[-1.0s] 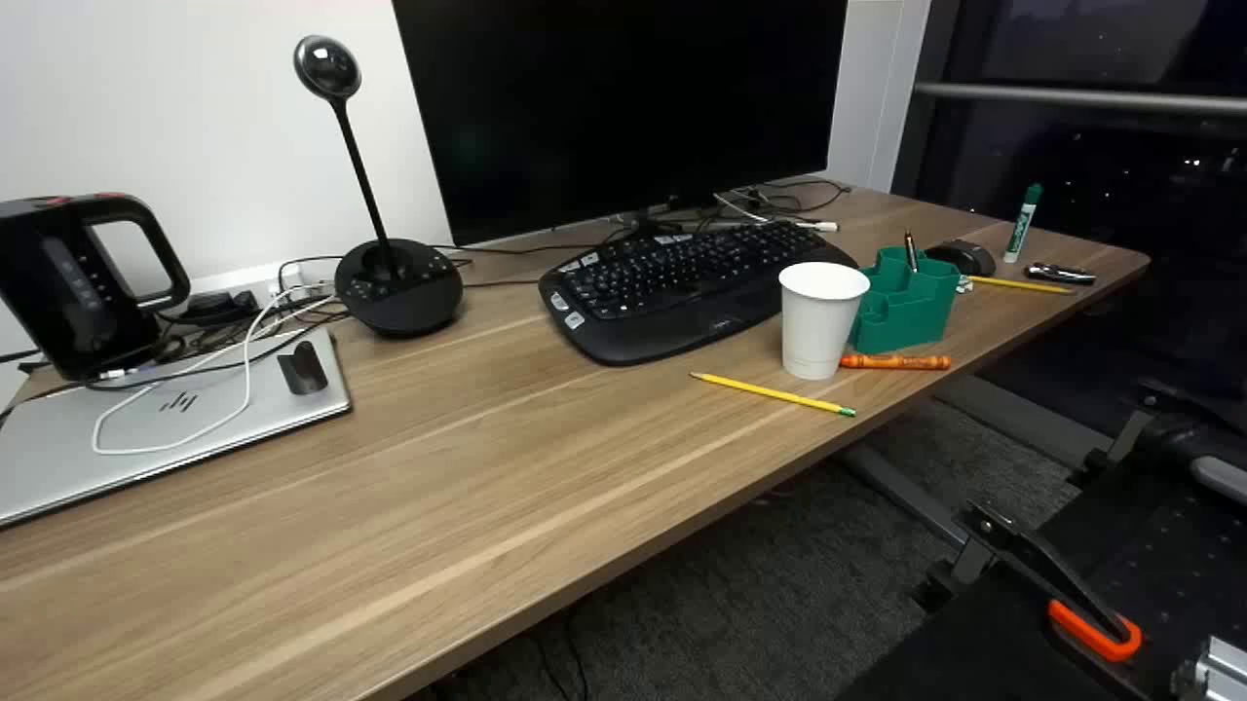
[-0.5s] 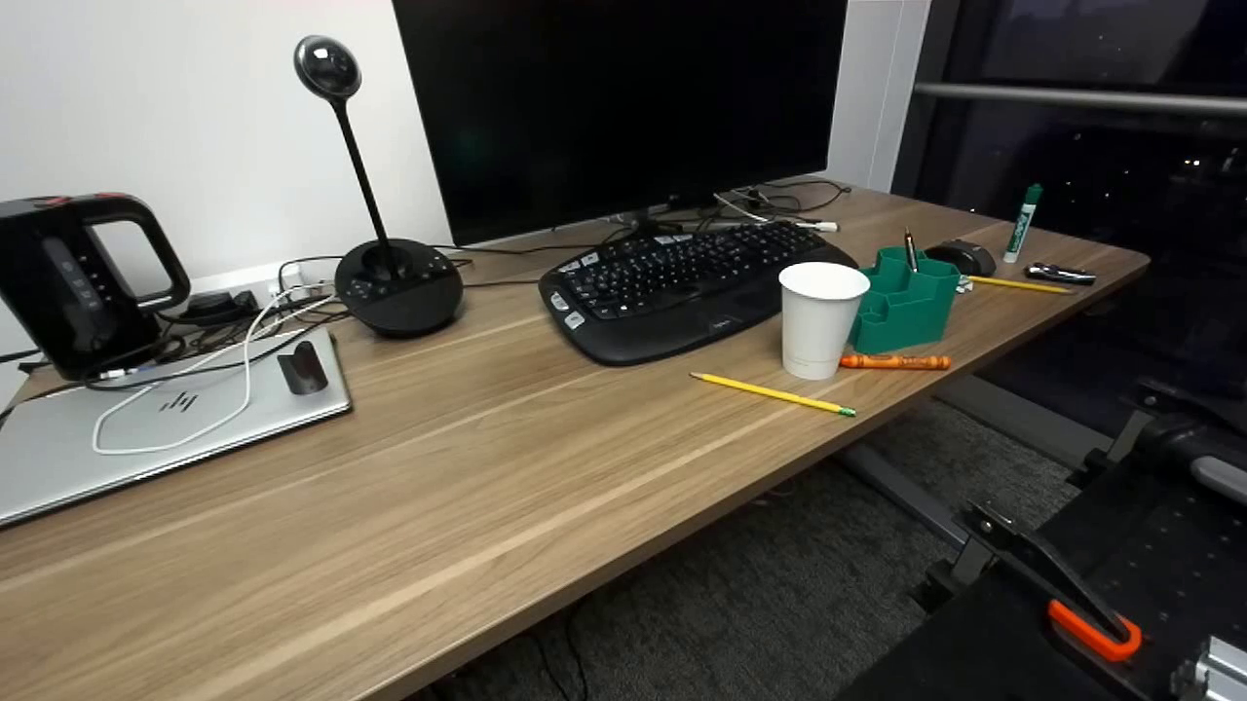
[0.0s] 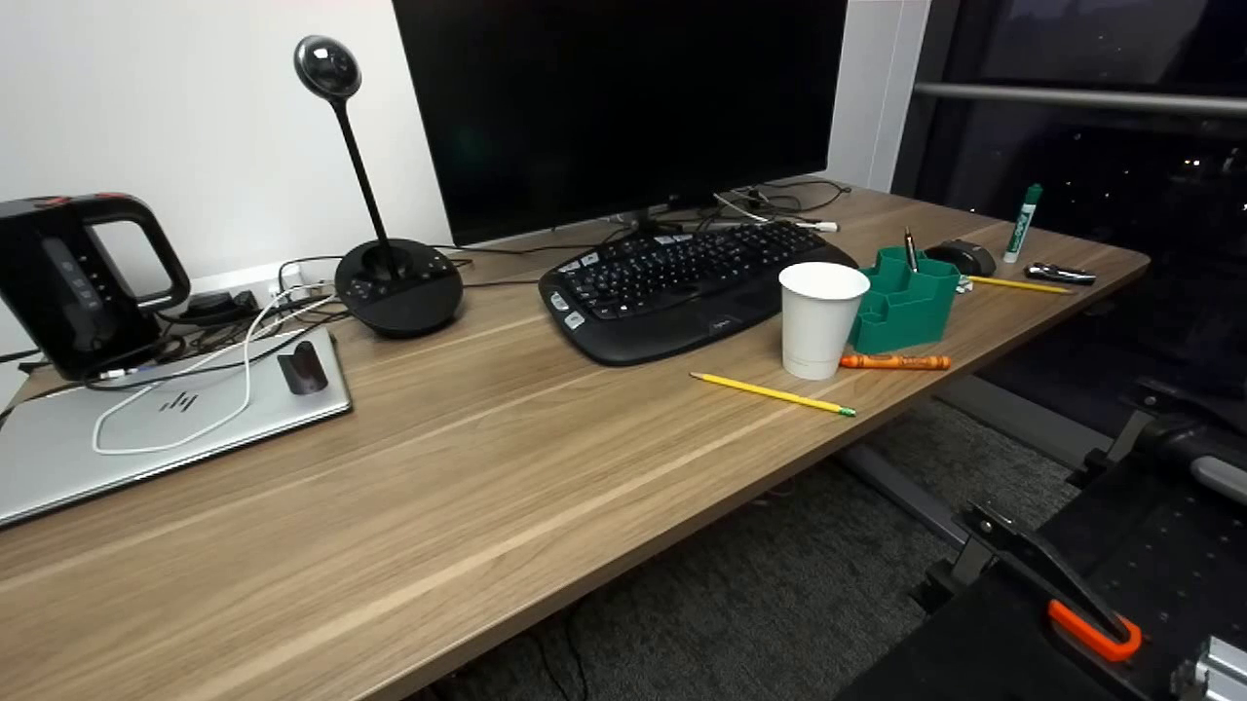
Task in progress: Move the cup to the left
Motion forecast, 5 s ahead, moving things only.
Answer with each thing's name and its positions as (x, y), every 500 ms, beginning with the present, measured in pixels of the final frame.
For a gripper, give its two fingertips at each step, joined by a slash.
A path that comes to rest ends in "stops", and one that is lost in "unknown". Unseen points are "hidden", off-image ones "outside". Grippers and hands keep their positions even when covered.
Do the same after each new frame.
white paper cup: (820, 319) (820, 319) (820, 319) (820, 319) (820, 319) (815, 318) (794, 316) (768, 314) (763, 342) (762, 364) (759, 370)
gripper: outside outside/(1205, 65) (1090, 125)/(1004, 125) (970, 224)/(881, 222) (909, 268)/(824, 267) (864, 298)/(815, 298) (825, 306)/(822, 307) (806, 299)/(804, 299) (789, 325)/(787, 326) (793, 340)/(792, 341) (782, 343)/(777, 346)

